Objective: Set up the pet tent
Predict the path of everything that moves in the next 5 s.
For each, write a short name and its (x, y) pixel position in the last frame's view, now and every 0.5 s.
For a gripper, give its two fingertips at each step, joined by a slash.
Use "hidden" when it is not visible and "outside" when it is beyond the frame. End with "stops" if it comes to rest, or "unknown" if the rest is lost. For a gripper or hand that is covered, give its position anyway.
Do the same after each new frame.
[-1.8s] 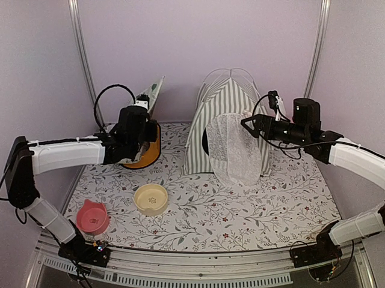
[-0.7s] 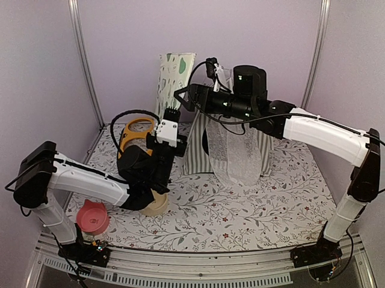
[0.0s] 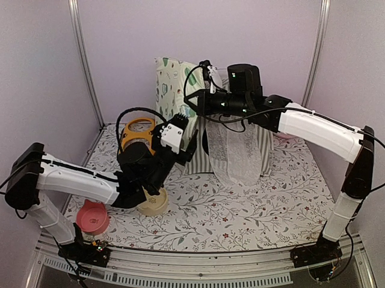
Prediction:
avocado-print mat with brown backing: (179, 111) (187, 111) (199, 114) (212, 121) (212, 129) (212, 133) (211, 142) (211, 159) (210, 166) stops
robot's left gripper: (174, 119)/(196, 131) (149, 112)/(165, 119) (148, 110)/(157, 118) (157, 114)/(161, 123) (159, 117)/(162, 125) (163, 123)/(164, 131) (167, 136)/(167, 138) (174, 161)/(174, 161) (172, 165)/(172, 165) stops
robot's right gripper: (186, 100)/(186, 100) (205, 96)/(205, 96) (232, 102)/(232, 102) (238, 111)/(238, 111) (239, 117)/(239, 117) (240, 121)/(240, 121) (242, 127)/(242, 127) (244, 168)/(252, 166) (252, 178)/(261, 179) (249, 166)/(262, 169) (247, 164)/(247, 164)

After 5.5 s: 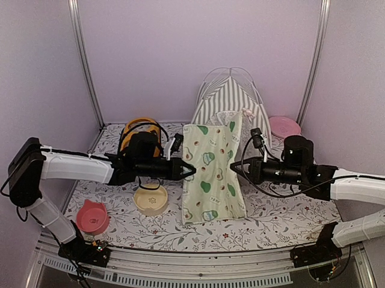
avocado-print mat with brown backing: (213, 172) (221, 191) (225, 198) (228, 202) (231, 204) (245, 198) (255, 177) (264, 156) (283, 140) (280, 143) (277, 150)
robot's left gripper: (195, 171)/(195, 171) (209, 187)/(210, 187) (213, 196)/(213, 196) (213, 198)/(213, 198) (213, 199)/(213, 199) (205, 182)/(213, 176) (205, 165)/(220, 163) (216, 167)/(232, 165) (221, 169)/(236, 166) (227, 168)/(237, 165) (229, 173)/(229, 173)
robot's right gripper: (231, 167)/(231, 167) (213, 196)/(213, 196) (209, 210)/(216, 208) (205, 216)/(218, 212) (215, 214)/(215, 214) (236, 207)/(236, 207) (250, 185)/(250, 185) (264, 171)/(264, 171) (288, 152)/(288, 152) (287, 153)/(287, 153) (284, 161)/(284, 161)

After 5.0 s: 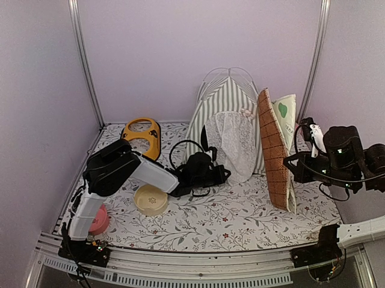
avocado-print mat with brown backing: (277, 150) (274, 171) (254, 191) (241, 182) (238, 181) (236, 177) (233, 171) (230, 165) (229, 165) (228, 166) (226, 167)
striped pet tent with lace curtain: (227, 129) (227, 129) (227, 129) (228, 130) (228, 134) (224, 134) (220, 133) (216, 131) (212, 131) (209, 131) (207, 131)
robot's left gripper: (229, 173)/(229, 173) (227, 140)/(227, 140) (224, 100)/(224, 100) (225, 95)/(225, 95) (226, 92)/(226, 92) (228, 105)/(228, 105) (224, 110)/(224, 110) (226, 113)/(226, 113) (226, 118)/(226, 118) (224, 122)/(224, 122) (224, 123)/(224, 123)
robot's right gripper: (284, 161)/(284, 161) (281, 181)/(281, 181) (264, 198)/(264, 198) (250, 185)/(250, 185) (248, 184)/(248, 184) (247, 175)/(247, 175) (242, 170)/(242, 170) (241, 162)/(241, 162) (241, 164)/(241, 164) (238, 163)/(238, 163) (237, 161)/(237, 161)

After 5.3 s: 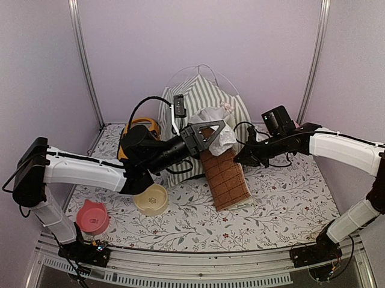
avocado-print mat with brown backing: (224, 167) (225, 169) (225, 170) (226, 172) (229, 174) (229, 174) (229, 174) (229, 174) (228, 174) (226, 165) (221, 159)
robot's left gripper: (224, 124)/(224, 124) (220, 128)/(220, 128) (216, 129)/(216, 129) (222, 140)/(222, 140) (224, 149)/(224, 149) (216, 141)/(216, 141) (215, 136)/(215, 135) (215, 134)/(216, 134) (216, 135)/(216, 135) stops
robot's right gripper: (235, 160)/(236, 161) (236, 159)/(238, 161) (234, 164)/(234, 164) (234, 153)/(234, 153) (229, 154)/(238, 158) (235, 155)/(253, 159) (247, 160)/(264, 161) (250, 193)/(265, 192) (231, 215)/(245, 208) (231, 185)/(231, 185) (219, 164)/(219, 164)

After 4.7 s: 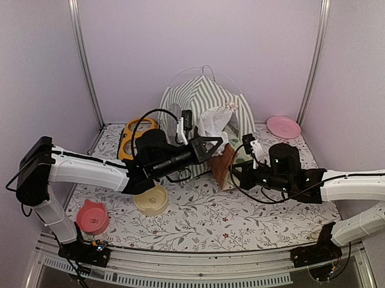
avocado-print mat with brown backing: (224, 158) (219, 159) (220, 154) (221, 154) (224, 154) (223, 153) (215, 147) (207, 141) (203, 137) (202, 135) (202, 141)
striped pet tent with lace curtain: (207, 128) (207, 131) (206, 131) (206, 131) (207, 131) (206, 131) (203, 129) (199, 127) (196, 125) (194, 124) (193, 126)
robot's left gripper: (220, 140)/(220, 140) (213, 126)/(213, 126) (204, 132)/(204, 132) (198, 130)/(198, 130) (198, 130)/(198, 130) (199, 131)/(199, 131) (197, 132)/(197, 132) (194, 133)/(194, 133) (192, 135)/(192, 135) (192, 137)/(192, 137) (187, 133)/(187, 133)
robot's right gripper: (230, 168)/(230, 168) (217, 170)/(217, 170) (212, 149)/(216, 149) (226, 154)/(240, 156) (241, 177)/(253, 183) (231, 167)/(234, 170) (224, 153)/(224, 153) (219, 145)/(219, 145) (217, 143)/(217, 143) (213, 135)/(213, 135) (215, 149)/(215, 149)

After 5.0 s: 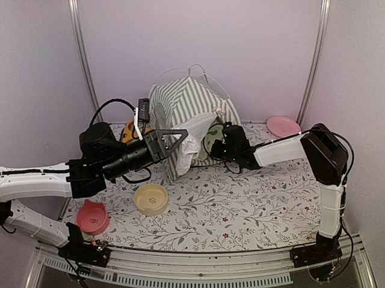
avocado-print mat with brown backing: (202, 141) (202, 143) (198, 146) (202, 151) (206, 152) (206, 154) (206, 154) (203, 158) (200, 161) stops
striped pet tent with lace curtain: (193, 126) (191, 130) (188, 131) (193, 136) (197, 139) (197, 139) (197, 139) (196, 140) stops
robot's left gripper: (187, 133)/(187, 133) (187, 133)/(187, 133) (193, 136)/(193, 136) (192, 135)/(192, 135) (192, 134)/(192, 134) (188, 136)/(188, 136) (185, 132)/(185, 132) (182, 131)/(182, 131) (183, 127)/(183, 127) (193, 127)/(193, 127) (198, 127)/(198, 127)
robot's right gripper: (215, 147)/(215, 147) (218, 150)/(218, 150) (211, 152)/(211, 152) (224, 159)/(224, 159) (227, 161)/(233, 162) (221, 155)/(238, 158) (217, 160)/(232, 160) (204, 159)/(212, 159) (185, 174)/(192, 173) (186, 169)/(199, 168) (209, 157)/(224, 155)

